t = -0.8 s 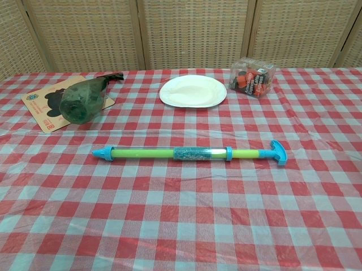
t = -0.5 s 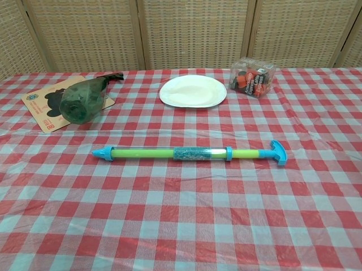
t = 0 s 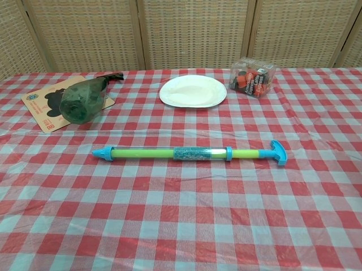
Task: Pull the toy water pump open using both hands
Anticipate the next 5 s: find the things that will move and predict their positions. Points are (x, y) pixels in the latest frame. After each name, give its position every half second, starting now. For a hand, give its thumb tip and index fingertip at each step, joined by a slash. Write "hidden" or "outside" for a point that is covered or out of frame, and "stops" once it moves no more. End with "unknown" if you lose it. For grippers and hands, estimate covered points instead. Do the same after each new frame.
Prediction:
green and blue toy water pump: (189, 153) (189, 153) (189, 153) (189, 153) (189, 153) (190, 154) (190, 156) (185, 116) (179, 89) (180, 82) (182, 84)
left robot hand: outside outside outside outside outside outside outside outside outside (31, 51)/(47, 5) (52, 63)/(62, 38)
right robot hand: outside outside outside (277, 154)/(269, 139) (267, 159)/(260, 145) (263, 163)/(259, 152) (262, 164)/(261, 154) (261, 129)/(260, 119) (258, 101)/(257, 90) (259, 93)/(258, 81) (258, 94)/(258, 83)

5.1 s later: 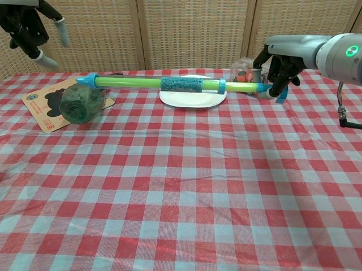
green and blue toy water pump: (182, 85) (182, 84) (180, 78) (180, 78) (178, 79) (176, 82) (175, 81) (175, 82) (175, 81) (179, 80) (183, 87)
left robot hand: (57, 67)/(66, 46) (76, 72)/(86, 56) (87, 80)/(96, 64) (93, 78)/(100, 67) (90, 82)/(95, 72) (75, 93)/(79, 82) (55, 98)/(60, 86) (41, 102)/(46, 90) (35, 101)/(41, 90) (36, 100)/(41, 89) (37, 103)/(44, 92)
right robot hand: (257, 95)/(257, 84) (258, 95)/(258, 84) (259, 91)/(258, 81) (259, 92)/(258, 81) (264, 91)/(264, 80) (277, 86)/(275, 75) (294, 82)/(293, 71) (307, 80)/(305, 69) (315, 80)/(313, 68) (322, 78)/(321, 68) (327, 86)/(325, 75)

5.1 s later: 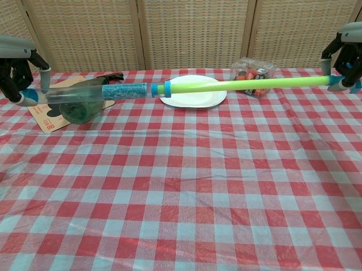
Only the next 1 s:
green and blue toy water pump: (184, 88) (195, 145) (195, 145)
left robot hand: (37, 103)/(45, 93) (32, 114)/(62, 67) (5, 97)/(25, 24)
right robot hand: (328, 88)/(326, 76) (338, 110)/(313, 60) (361, 82)/(340, 32)

